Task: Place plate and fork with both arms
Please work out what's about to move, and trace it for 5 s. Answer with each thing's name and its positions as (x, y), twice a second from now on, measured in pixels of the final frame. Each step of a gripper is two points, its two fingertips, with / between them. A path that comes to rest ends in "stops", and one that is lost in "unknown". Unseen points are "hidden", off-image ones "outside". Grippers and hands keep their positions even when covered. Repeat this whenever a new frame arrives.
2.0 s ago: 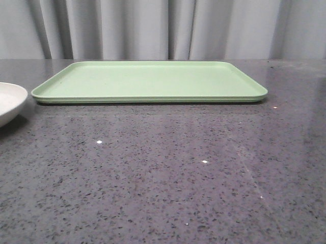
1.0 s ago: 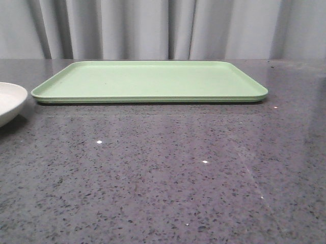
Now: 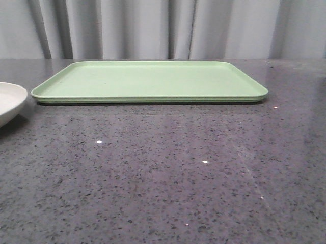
pale pink plate: (10, 103) (10, 103) (10, 103) (10, 103) (10, 103) (9, 103) (7, 103) (25, 84) (47, 61) (69, 37) (127, 32)
yellow fork: hidden hidden hidden hidden hidden hidden hidden hidden hidden (89, 39) (144, 32)
light blue spoon: hidden hidden hidden hidden hidden hidden hidden hidden hidden (63, 36) (121, 31)
robot's left gripper: outside outside outside outside outside outside outside outside outside (1, 30)/(3, 29) (68, 34)/(70, 33)

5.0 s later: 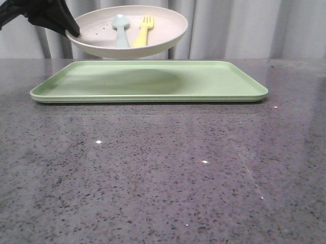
pale pink plate: (127, 32) (130, 66) (131, 71) (131, 76) stops
yellow fork: (144, 32) (145, 66) (146, 71) (146, 74) stops
light blue spoon: (121, 31) (125, 65) (125, 70) (125, 73) stops
robot's left gripper: (68, 34)/(70, 33) (75, 65)/(76, 65) (72, 69)/(79, 64) (59, 53)/(75, 45) outside/(20, 10) outside outside outside stops
robot's right gripper: outside outside outside outside outside outside outside (150, 1)/(175, 6) (138, 44)/(162, 47) (135, 64)/(158, 67) (135, 71)/(158, 74)

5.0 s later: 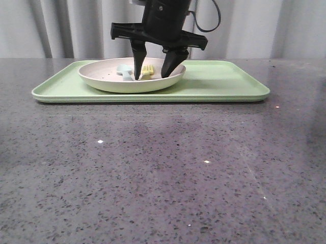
yellow fork: (146, 74) (148, 73) (162, 63) (191, 41) (211, 29) (214, 44) (215, 77) (215, 81) stops
robot's right gripper: (135, 71)/(158, 74) (141, 75)/(152, 76) (145, 74)/(149, 74) (186, 30)/(190, 30) (205, 28)/(209, 29) (207, 45)/(212, 45) (199, 49)/(215, 50) (199, 41)/(216, 42) outside/(234, 1) outside outside

